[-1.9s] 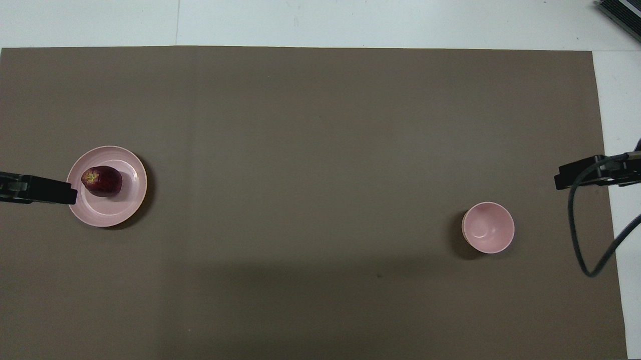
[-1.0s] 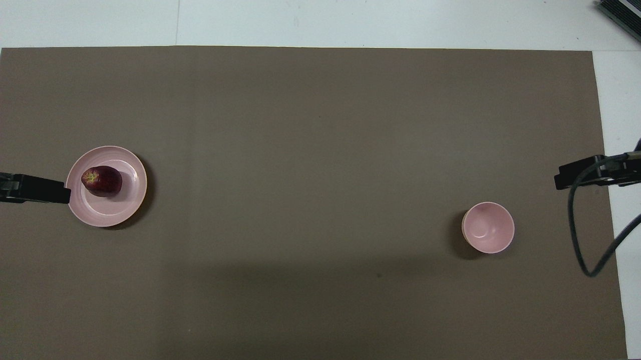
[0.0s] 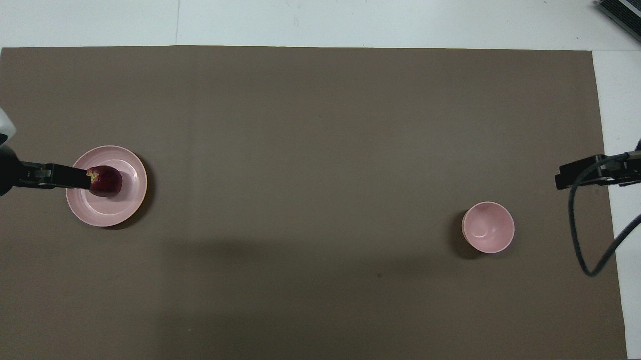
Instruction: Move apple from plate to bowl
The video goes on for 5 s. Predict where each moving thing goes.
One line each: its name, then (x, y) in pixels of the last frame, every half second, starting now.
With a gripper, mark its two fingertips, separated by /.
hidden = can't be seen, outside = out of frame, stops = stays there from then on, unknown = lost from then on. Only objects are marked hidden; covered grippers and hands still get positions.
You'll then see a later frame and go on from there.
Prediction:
dark red apple: (102, 181) (102, 181) (102, 181) (103, 180) (95, 167) (148, 164) (208, 172) (254, 182) (271, 177) (280, 181) (284, 184)
robot's left gripper: (72, 167)/(24, 170) (100, 172)/(62, 177) (116, 181)/(81, 185) (113, 182)/(88, 184) (100, 169)/(74, 169) (157, 160)/(136, 160) (219, 179)/(200, 177) (259, 189)/(241, 186) (280, 180)/(259, 178) (289, 187)/(268, 185) (290, 187)/(269, 186)
robot's right gripper: (624, 181)/(565, 183) (592, 193)/(539, 196) (534, 202)/(490, 202) (474, 208)/(439, 198) (401, 199)/(373, 179) (353, 204)/(327, 172) (332, 204)/(316, 158) (314, 202)/(303, 155) (303, 208)/(290, 162) (294, 207)/(288, 159) (290, 204)/(285, 166)

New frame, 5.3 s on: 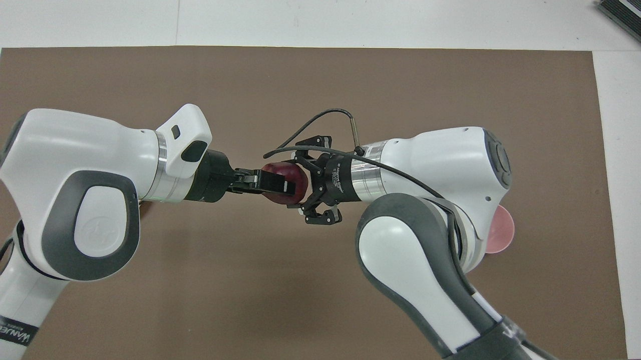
dark red apple: (284, 183) (285, 181) (322, 182) (377, 184) (431, 186) (471, 194) (496, 214) (491, 233) (487, 232) stops
robot's left gripper: (292, 186)/(270, 186) (283, 178)/(247, 183) (191, 179)/(145, 181) (114, 176)/(59, 173) (73, 188)/(13, 182) (54, 186)/outside (55, 186)/outside (54, 186)/outside (50, 184)/outside stops
robot's right gripper: (291, 203)/(286, 166) (295, 200)/(289, 163) (345, 199)/(330, 166) (409, 191)/(383, 165) (455, 180)/(423, 166) (509, 194)/(478, 185) (510, 224)/(482, 214) (505, 230)/(478, 221) (539, 204)/(498, 197) (588, 167)/(539, 162) (616, 176)/(561, 170)

